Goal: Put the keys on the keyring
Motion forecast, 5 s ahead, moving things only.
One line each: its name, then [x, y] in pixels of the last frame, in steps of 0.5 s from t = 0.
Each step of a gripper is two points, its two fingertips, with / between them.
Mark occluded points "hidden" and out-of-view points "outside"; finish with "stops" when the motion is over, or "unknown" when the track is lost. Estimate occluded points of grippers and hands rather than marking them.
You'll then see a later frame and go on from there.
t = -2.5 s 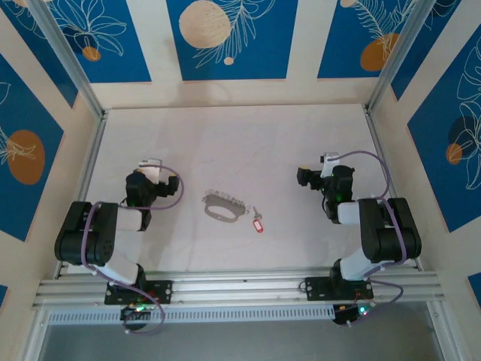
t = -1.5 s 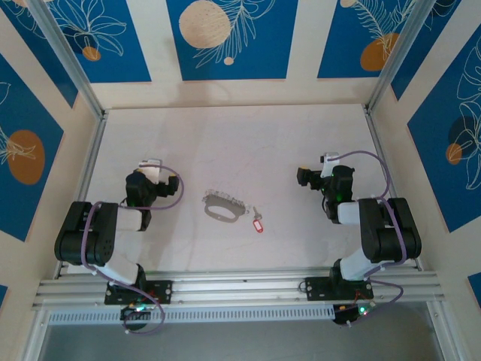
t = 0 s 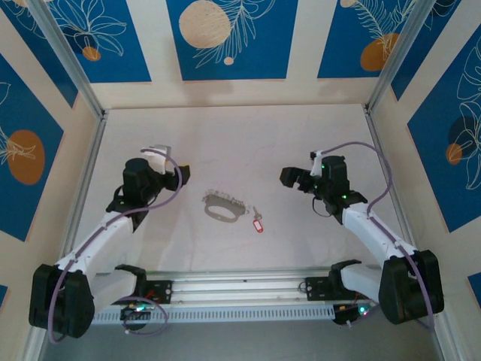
robot's left gripper: [167, 161]/[186, 165] [185, 185]/[201, 186] [190, 202]/[206, 200] [203, 201]/[219, 198] [212, 200]/[227, 197] [214, 199]/[229, 195] [210, 193]/[225, 189] [212, 185]/[226, 181] [209, 185]/[223, 182] [206, 189]/[221, 186] [203, 188]/[221, 184]
robot's right gripper: [284, 172]/[305, 176] [264, 195]/[286, 195] [254, 202]/[273, 201] [250, 202]/[267, 200] [246, 208]/[258, 206] [237, 209]/[247, 207] [232, 205]/[242, 203] [231, 198]/[242, 197] [237, 212]/[248, 209] stops

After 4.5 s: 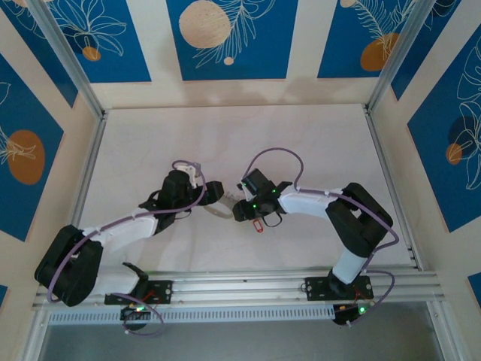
robot's left gripper: [206, 189]/[221, 186] [203, 188]/[221, 184] [201, 186]/[220, 181] [201, 187]/[218, 179] [203, 187]/[219, 178] [205, 189]/[221, 181] [206, 189]/[222, 181] [206, 189]/[222, 181] [206, 190]/[222, 181] [216, 190]/[233, 189] [228, 205]/[243, 214]
robot's right gripper: [237, 215]/[248, 212] [237, 211]/[247, 208] [236, 208]/[246, 204] [237, 208]/[248, 205] [238, 211]/[248, 207] [240, 212]/[248, 208] [240, 208]/[245, 205] [238, 209]/[246, 205] [240, 207]/[248, 204] [249, 201]/[266, 199] [269, 201]/[293, 204]

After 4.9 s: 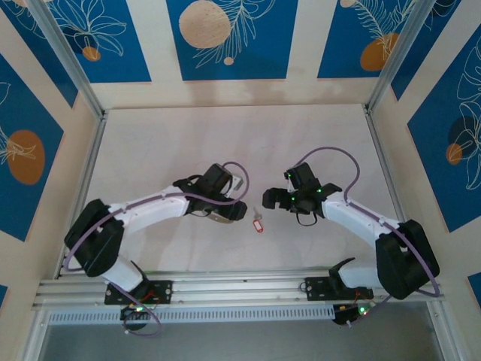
robot's left gripper: [226, 204]/[242, 211] [239, 209]/[248, 217] [240, 209]/[246, 215] [241, 210]/[247, 216] [241, 207]/[246, 212] [241, 206]/[244, 209] [242, 206]/[245, 208] [242, 206]/[245, 209] [242, 206]/[244, 208] [244, 206]/[244, 206] [243, 193]/[243, 193]
robot's right gripper: [267, 201]/[291, 204] [280, 204]/[304, 211] [280, 204]/[300, 212] [279, 203]/[299, 211] [278, 203]/[298, 211] [277, 202]/[296, 209] [277, 202]/[296, 209] [277, 201]/[296, 209] [277, 202]/[295, 209] [276, 202]/[295, 209] [272, 187]/[293, 195]

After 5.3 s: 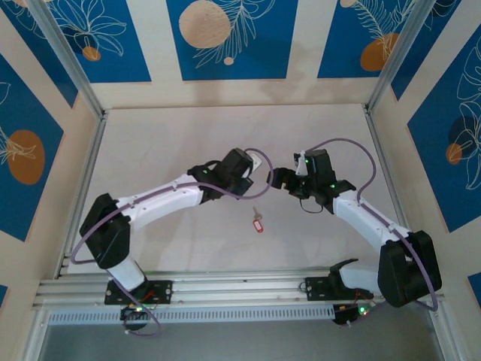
robot's left gripper: [241, 176]/[241, 177] [233, 158]/[233, 158] [240, 161]/[240, 161] [244, 161]/[244, 161] [247, 163]/[247, 163] [247, 163]/[247, 163] [248, 163]/[248, 163] [247, 162]/[247, 162] [247, 163]/[247, 163] [248, 163]/[248, 163] [250, 166]/[250, 166]
robot's right gripper: [268, 178]/[284, 185] [264, 168]/[271, 170] [257, 161]/[262, 162] [251, 163]/[255, 162] [252, 155]/[256, 154] [251, 156]/[253, 155] [250, 159]/[252, 158] [252, 158]/[252, 158] [253, 160]/[254, 160] [254, 166]/[259, 164] [257, 158]/[263, 156]

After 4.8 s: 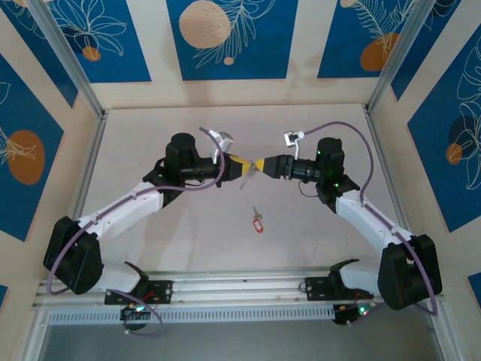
metal key holder with rings: [249, 174] [251, 176] [253, 177] [254, 178] stops

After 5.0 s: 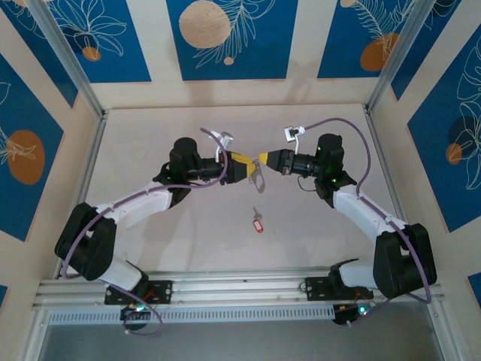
robot's right gripper: [260, 156]/[260, 156] [260, 156]/[260, 156] [260, 156]/[260, 156] [261, 155]/[261, 155] [269, 152]/[272, 153] [265, 159]/[267, 158] [260, 164]/[261, 163] [258, 165]/[259, 164] [257, 164]/[258, 164] [265, 160]/[267, 158] [259, 163]/[261, 162]

